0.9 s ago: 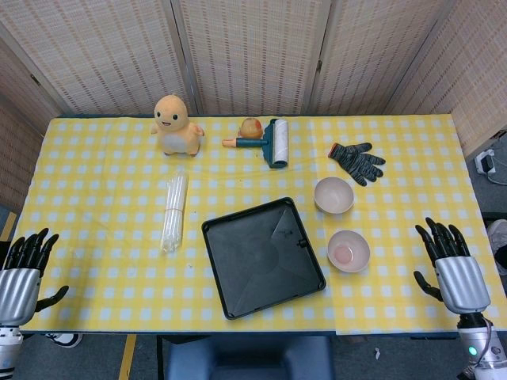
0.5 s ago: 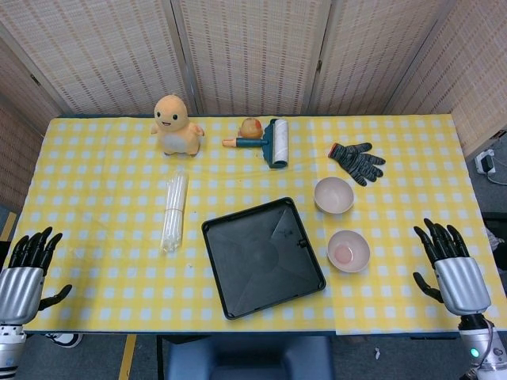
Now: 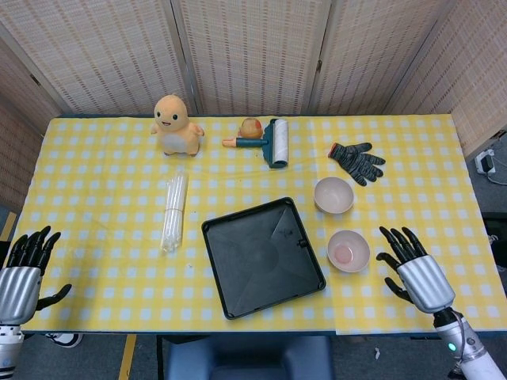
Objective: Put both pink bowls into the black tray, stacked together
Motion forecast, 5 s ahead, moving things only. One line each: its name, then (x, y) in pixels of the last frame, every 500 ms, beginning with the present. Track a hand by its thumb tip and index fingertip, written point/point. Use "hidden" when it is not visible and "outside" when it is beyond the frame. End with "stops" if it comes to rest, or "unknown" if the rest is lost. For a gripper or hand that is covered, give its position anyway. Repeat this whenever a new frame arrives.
pink bowl: (349, 251) (349, 251) (347, 250) (341, 247) (327, 243) (281, 244) (269, 246) (264, 246) stops
left robot hand: (71, 286)/(59, 233) (68, 286)/(56, 233) (66, 286)/(53, 233) (65, 286)/(50, 233) (63, 287)/(47, 233) (57, 287)/(39, 233) (54, 287)/(35, 233) (54, 288)/(36, 234) (59, 289)/(44, 235) (67, 288)/(53, 234) (65, 287)/(50, 233)
right robot hand: (386, 279)/(377, 258) (369, 275)/(362, 259) (357, 271)/(351, 260) (350, 267)/(349, 264) (339, 264)/(337, 261) (298, 261)/(296, 260) (285, 262)/(282, 261) (286, 258)/(272, 245) (326, 238)/(312, 217) (349, 216)/(342, 204) (341, 215)/(335, 205)

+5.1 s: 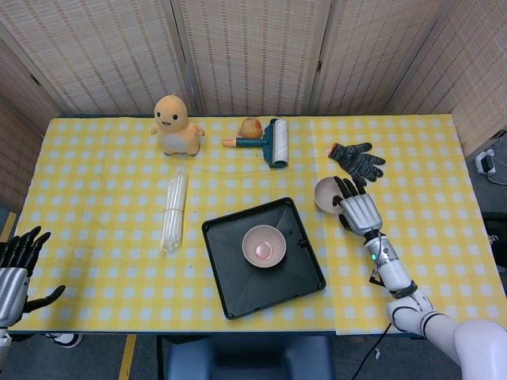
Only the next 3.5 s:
pink bowl: (334, 196) (326, 198) (317, 195) (276, 218) (261, 235) (261, 238) (263, 242) (265, 244)
left robot hand: (64, 287)/(50, 233) (64, 287)/(50, 233) (65, 287)/(52, 234) (63, 288)/(49, 234) (62, 289)/(46, 235) (61, 290)/(45, 235) stops
right robot hand: (340, 215)/(334, 205) (337, 215)/(335, 211) (328, 211)/(326, 207) (296, 235)/(292, 232) (280, 252)/(276, 249) (279, 254)/(276, 252) (281, 256)/(278, 254) (293, 255)/(273, 235)

